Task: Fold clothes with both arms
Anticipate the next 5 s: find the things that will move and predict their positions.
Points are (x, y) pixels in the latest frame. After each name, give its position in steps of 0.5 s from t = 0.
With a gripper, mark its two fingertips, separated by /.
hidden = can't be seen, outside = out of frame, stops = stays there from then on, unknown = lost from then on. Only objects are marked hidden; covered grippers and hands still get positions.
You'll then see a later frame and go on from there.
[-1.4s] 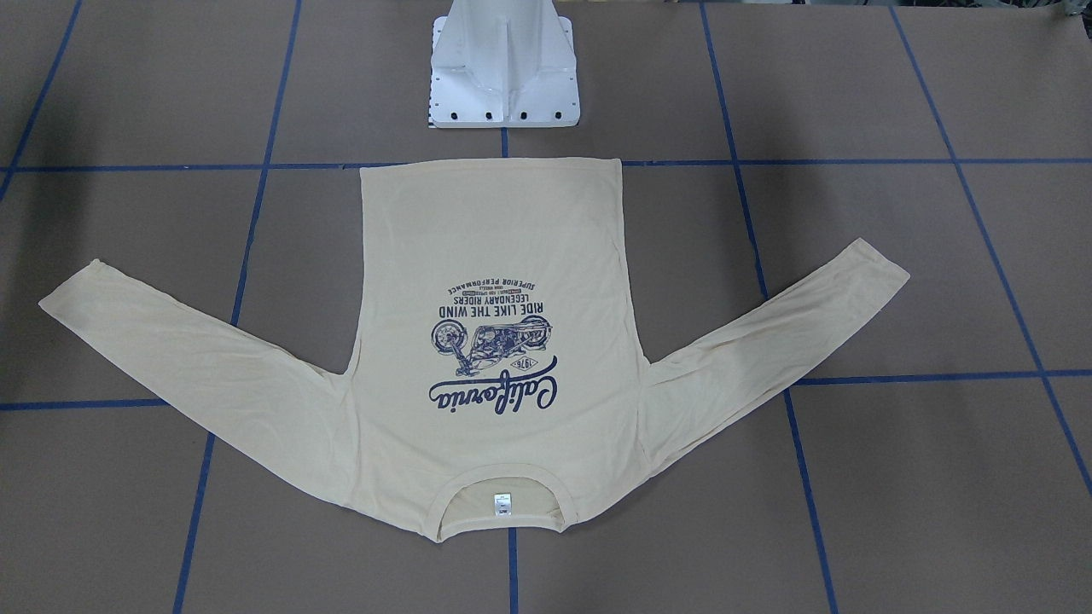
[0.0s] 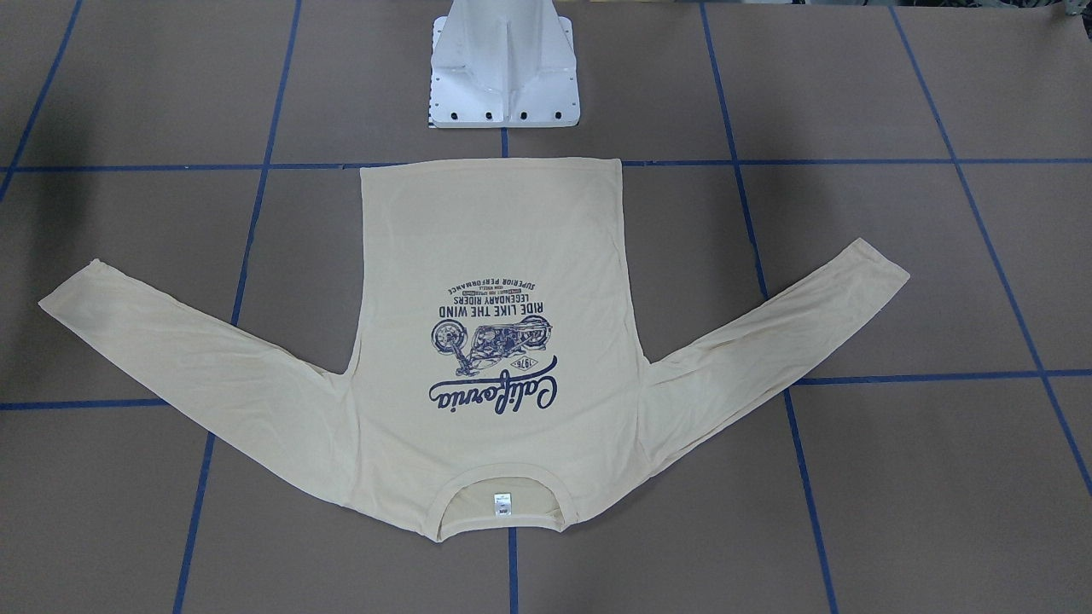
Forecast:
cream long-sleeve shirt: (485, 353) (485, 353) (485, 353) (485, 353) (485, 353) (490, 354) (494, 354) (503, 356) (514, 357) (524, 355) (534, 352)
robot's left gripper: outside outside outside outside outside outside outside outside outside outside outside/(1089, 219)
robot's right gripper: outside (9, 288)/outside (49, 297)/outside (63, 298)/(9, 297) (62, 302)/(23, 301) (56, 308)/(53, 308) (93, 309)/(92, 309) (280, 339)/(280, 339) (458, 365)/(457, 365) (584, 331)/(583, 331) (643, 343)/(642, 343)

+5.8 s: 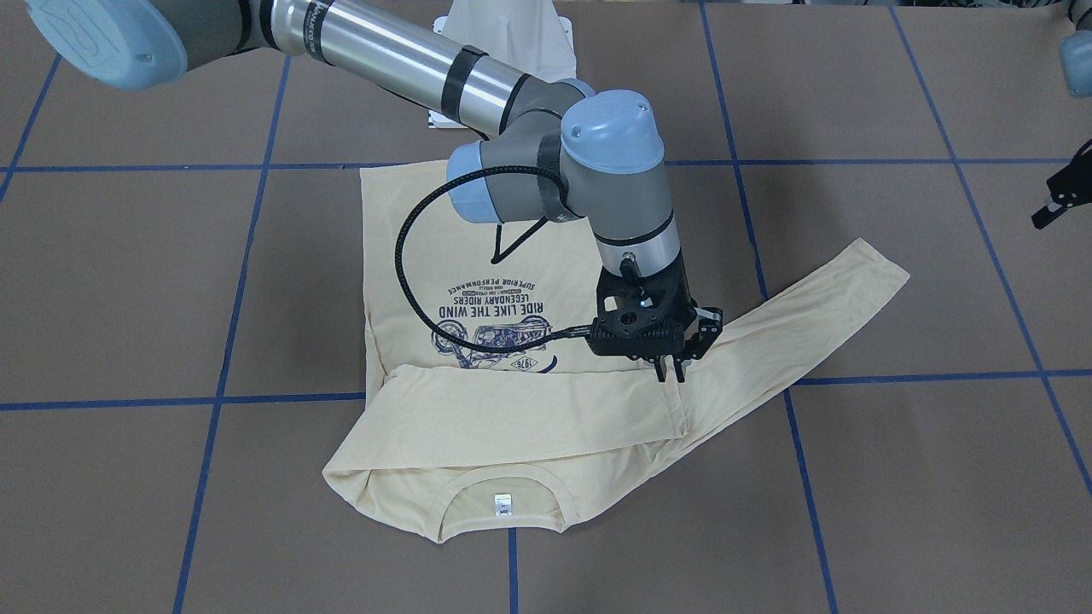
robot's left gripper: outside/(1040, 225) (1037, 249)/(981, 233) (988, 254)/(932, 237) (956, 259)/(906, 243) (940, 275)/(900, 263) (922, 279)/(890, 269) (917, 279)/(890, 271) (914, 278)/(891, 271) (913, 278)/(890, 272) (910, 278)/(888, 272) (899, 275)/(897, 275)
robot's right gripper: (679, 378)/(666, 378) (715, 370)/(654, 369) (660, 346)/(591, 345) (561, 332)/(497, 328) (527, 326)/(465, 321) stops

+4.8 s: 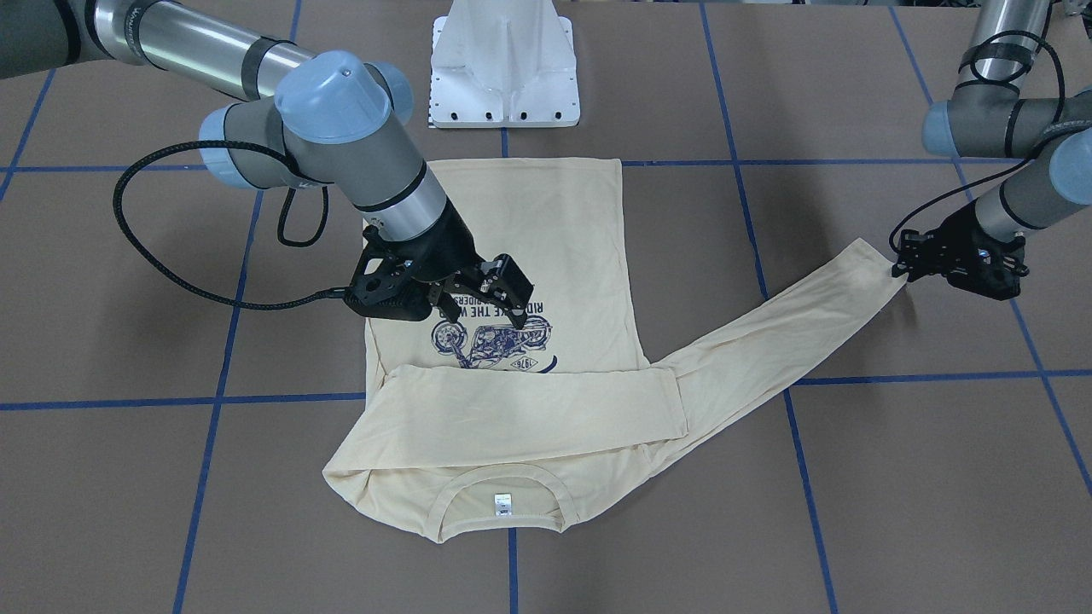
cream long-sleeve shirt: (537, 351) (536, 351) (532, 352) (522, 353) (511, 354) (503, 355) stops
robot's left gripper: (907, 278)/(890, 273) (894, 272)/(893, 272) (841, 258)/(841, 258) (654, 255)/(653, 255) (507, 266)/(507, 266) (411, 288)/(410, 288) (391, 295)/(390, 295) (363, 315)/(363, 315) (354, 325)/(349, 325) (380, 317)/(325, 323) (473, 288)/(423, 287)
robot's right gripper: (520, 325)/(459, 320) (519, 321)/(458, 317) (450, 304)/(392, 301) (269, 311)/(212, 310) (131, 306)/(69, 308) (116, 304)/(54, 306) (115, 305)/(53, 307) (113, 305)/(52, 306) (109, 300)/(48, 301) (119, 296)/(61, 294) (255, 262)/(205, 251)

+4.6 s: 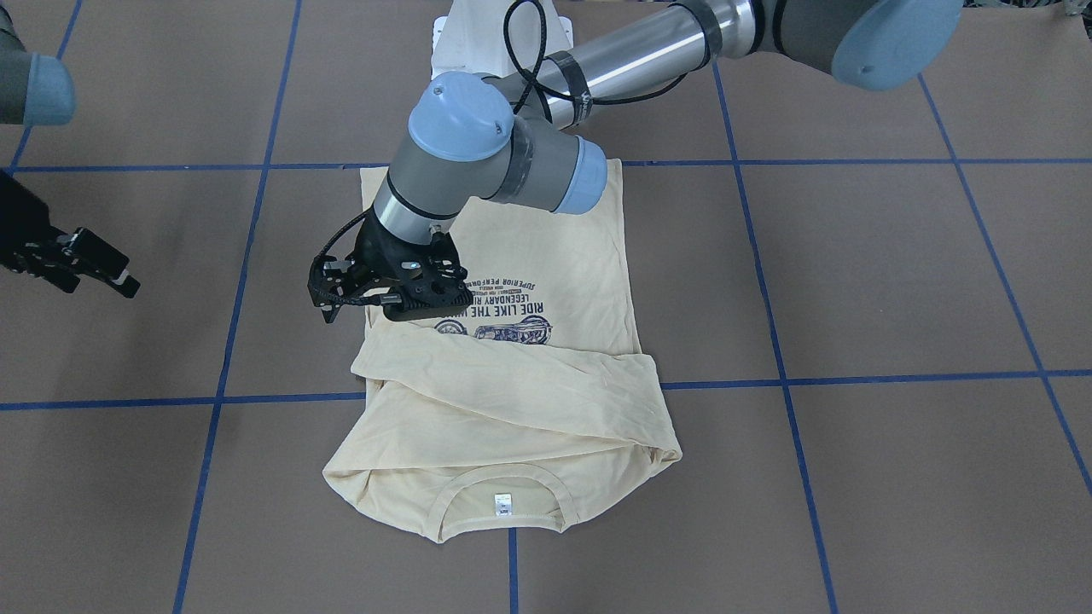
robot's left gripper: (386, 311)/(331, 316) (506, 281)/(458, 278) (591, 272)/(545, 266) (600, 272)/(554, 266) (601, 273)/(555, 268) (601, 274)/(555, 268) (602, 274)/(555, 268) (609, 273)/(563, 270) (630, 226)/(591, 228) (633, 180)/(600, 185) (625, 162)/(596, 169)
robot's right gripper: (139, 291)/(83, 287) (287, 248)/(240, 237) (362, 189)/(321, 177) (383, 176)/(345, 164) (389, 176)/(353, 165) (386, 178)/(354, 168) (378, 179)/(361, 173) (368, 176)/(368, 176) (368, 168)/(368, 168) stops

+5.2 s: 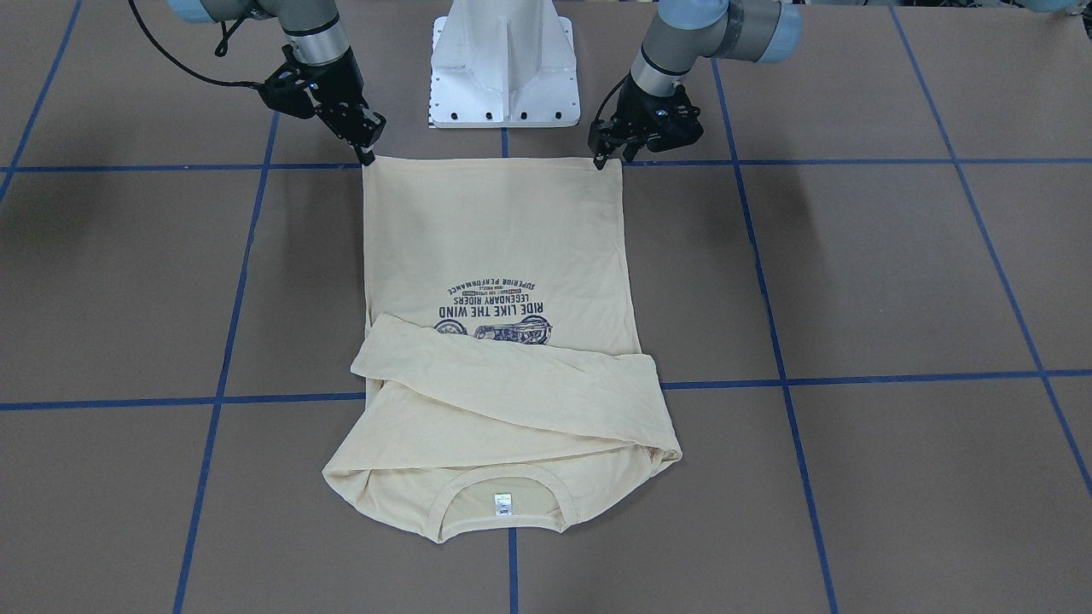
cream long-sleeve shirt: (500, 353) (500, 353) (500, 351) (498, 324) (497, 307) (497, 322) (497, 338) (496, 359) (495, 363) stops
robot's left gripper: (624, 161)/(596, 167) (623, 162)/(598, 168) (613, 166)/(609, 167) (617, 139)/(616, 139) (618, 109)/(618, 109) (621, 115)/(620, 115) (642, 216)/(642, 216) (677, 303)/(676, 303) (674, 353)/(673, 353) (668, 395)/(668, 395) (667, 422)/(667, 422)
robot's right gripper: (369, 165)/(368, 165) (368, 165)/(368, 165) (368, 165)/(368, 165) (369, 148)/(369, 148) (367, 110)/(366, 109) (352, 128)/(352, 127) (356, 210)/(356, 210) (333, 288)/(332, 288) (330, 352)/(329, 352) (343, 402)/(343, 402) (344, 421)/(343, 421)

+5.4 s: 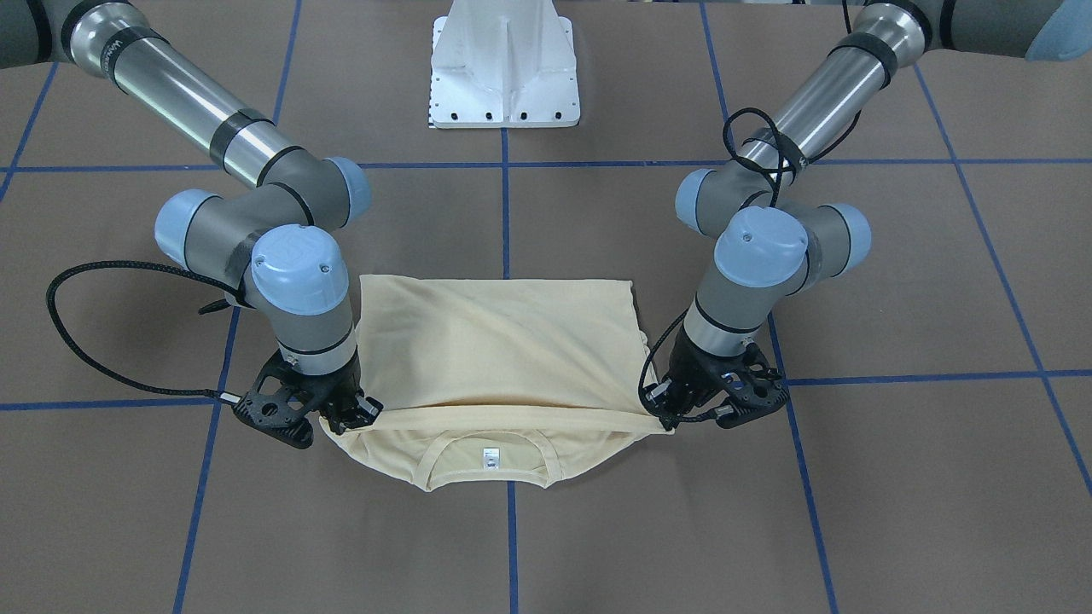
cream long-sleeve shirt: (495, 373) (492, 378) (491, 379) (491, 379) (491, 379) (491, 379) (491, 379) (491, 379) (490, 375) (475, 347) (467, 333)
robot's left gripper: (667, 425)/(666, 425) (668, 426)/(665, 427) (670, 427)/(663, 430) (680, 424)/(665, 428) (695, 382)/(663, 386) (714, 367)/(681, 369) (723, 367)/(691, 369) (726, 368)/(695, 370) (725, 367)/(693, 369) (720, 365)/(689, 367) (704, 349)/(673, 350)
robot's right gripper: (340, 429)/(339, 428) (333, 441)/(332, 441) (350, 456)/(326, 445) (368, 447)/(309, 420) (341, 345)/(299, 314) (373, 289)/(340, 262) (376, 292)/(346, 267) (373, 305)/(347, 282) (370, 300)/(362, 292) (367, 259)/(367, 259) (383, 147)/(383, 147)

